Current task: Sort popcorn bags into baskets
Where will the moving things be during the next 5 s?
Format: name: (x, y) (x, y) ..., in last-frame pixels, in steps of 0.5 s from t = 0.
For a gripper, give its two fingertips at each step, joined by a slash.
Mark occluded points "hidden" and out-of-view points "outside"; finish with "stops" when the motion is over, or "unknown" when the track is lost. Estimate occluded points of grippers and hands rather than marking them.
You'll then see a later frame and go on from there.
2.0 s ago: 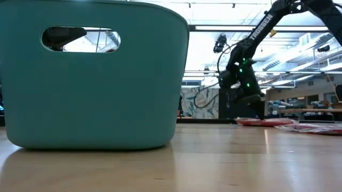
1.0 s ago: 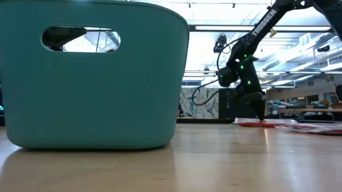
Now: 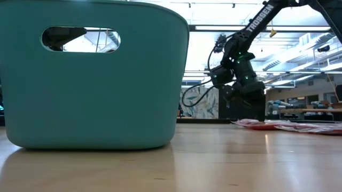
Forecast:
red popcorn bag: (266, 125) (266, 125) (268, 125) (278, 122) (258, 109) (202, 51) (144, 43) (149, 66) (154, 74) stops
red popcorn bag: (316, 129) (316, 129) (316, 129) (324, 129) (329, 130) (330, 130) (330, 130) (330, 130) (330, 130) (330, 130) (302, 131)
robot's right gripper: (263, 121)/(262, 123) (259, 120)/(256, 123) (271, 129)/(265, 131) (266, 122)/(265, 122) (255, 99)/(255, 100) (209, 34)/(209, 34) (145, 5)/(145, 5) (141, 27)/(141, 31) (245, 68)/(244, 70) (337, 103)/(327, 103) (316, 129)/(307, 128)

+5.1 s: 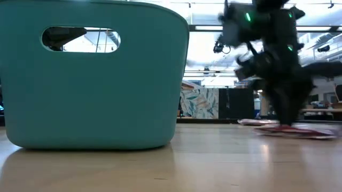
red popcorn bag: (296, 132) (277, 132) (275, 132) (273, 131) (271, 130) (238, 93) (192, 64) (147, 45) (102, 27) (115, 53) (120, 63)
robot's right gripper: (294, 126)/(286, 125) (266, 104)/(263, 105) (263, 116)/(263, 119) (262, 130)/(261, 132) (264, 127)/(264, 127) (226, 65)/(226, 65) outside outside outside (163, 62)/(163, 63) (205, 76)/(205, 76)

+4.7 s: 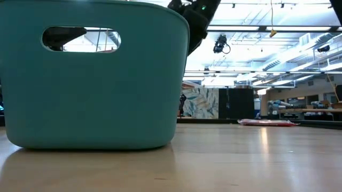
red popcorn bag: (267, 123) (267, 123) (267, 123) (268, 122) (268, 122) (260, 123) (260, 123) (262, 123) (265, 123) (258, 116) (240, 99)
robot's right gripper: (178, 60)/(179, 61) (224, 97)/(224, 96) (250, 116)/(251, 112) (250, 127)/(251, 121) (251, 126)/(251, 126) (233, 109)/(233, 109) (223, 106)/(224, 104) (222, 115)/(225, 111) (237, 126)/(240, 120) (240, 126)/(240, 125) (231, 104)/(231, 104)

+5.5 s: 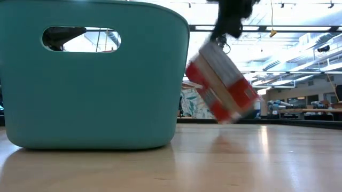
red popcorn bag: (222, 83) (264, 120) (283, 129) (286, 129) (286, 129) (283, 126) (268, 126) (262, 129) stops
robot's left gripper: (84, 33)/(84, 33) (84, 33)/(84, 33) (85, 34)/(84, 34) (85, 34)/(84, 34) (84, 34)/(84, 34) (85, 34)/(84, 34) (83, 32)/(83, 32) (91, 35)/(91, 35) (121, 14)/(121, 11) (131, 17)/(130, 10) (131, 17)/(130, 10)
robot's right gripper: (211, 42)/(211, 42) outside (219, 54)/(218, 57) (294, 99)/(286, 96) (297, 123)/(288, 120) (300, 134)/(296, 132) (278, 113)/(278, 113) (275, 110)/(275, 110) (297, 110)/(293, 109) (304, 110)/(289, 104) (334, 129)/(310, 114)

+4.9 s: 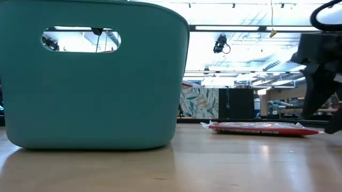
red popcorn bag: (262, 129) (253, 128) (244, 128) (236, 127) (230, 117) (224, 107) (217, 97) (218, 86) (216, 71) (192, 38) (154, 7)
robot's left gripper: (131, 17)/(130, 10) (131, 17)/(130, 10) (130, 16)/(129, 9) (130, 17)/(129, 10) (130, 19)/(129, 12) (131, 22)/(130, 16) (158, 25)/(158, 18) (176, 49)/(179, 42) (186, 52)/(189, 43) (162, 16)/(162, 5) (123, 6)/outside
robot's right gripper: (327, 131)/(305, 117) (329, 131)/(309, 114) (305, 135)/(289, 117) (286, 131)/(275, 117) (275, 136)/(268, 130) (259, 112)/(259, 112) (244, 84)/(244, 85) (228, 52)/(228, 52) (224, 27)/(224, 27) outside outside

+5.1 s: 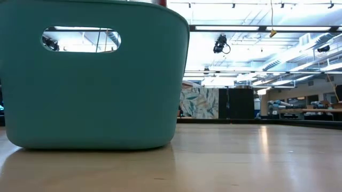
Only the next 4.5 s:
red popcorn bag: (147, 1) hidden (106, 30) (110, 34) (107, 39) (111, 48) (125, 56) (133, 57) (133, 57) (94, 56)
teal plastic basket: (92, 75) (92, 75) (92, 75) (92, 75) (90, 75) (88, 75) (87, 75) (87, 75) (87, 75) (80, 75)
robot's left gripper: (117, 1)/outside outside outside outside outside outside outside stops
robot's right gripper: outside (112, 16)/(112, 16) (92, 24)/(92, 24) outside (63, 19)/(62, 19) (64, 26)/(59, 30) (92, 8)/(90, 14) (174, 27)/(169, 30) (232, 89)/(224, 89) (170, 84)/(174, 88)

